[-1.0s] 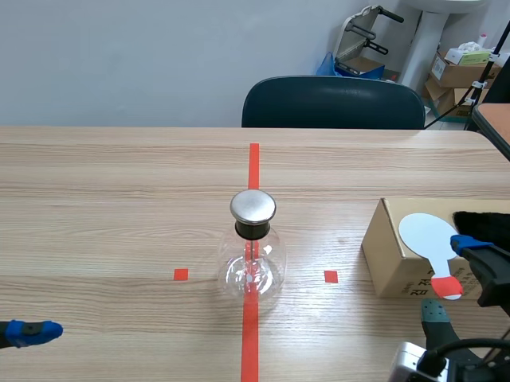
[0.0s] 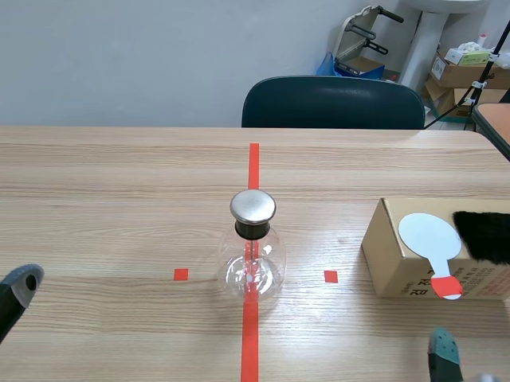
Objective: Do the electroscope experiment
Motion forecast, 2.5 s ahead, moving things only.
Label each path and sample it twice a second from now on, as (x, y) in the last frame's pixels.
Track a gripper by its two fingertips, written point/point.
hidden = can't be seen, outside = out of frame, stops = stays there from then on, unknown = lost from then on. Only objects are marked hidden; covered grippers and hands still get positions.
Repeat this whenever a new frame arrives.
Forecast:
robot's left gripper: outside/(30, 264) outside outside outside outside/(43, 266) outside/(51, 212)
robot's right gripper: (437, 334)/outside (377, 191)/(477, 147) (327, 163)/(412, 117) (323, 163)/(408, 115) (323, 158)/(408, 111) (322, 147)/(409, 99)

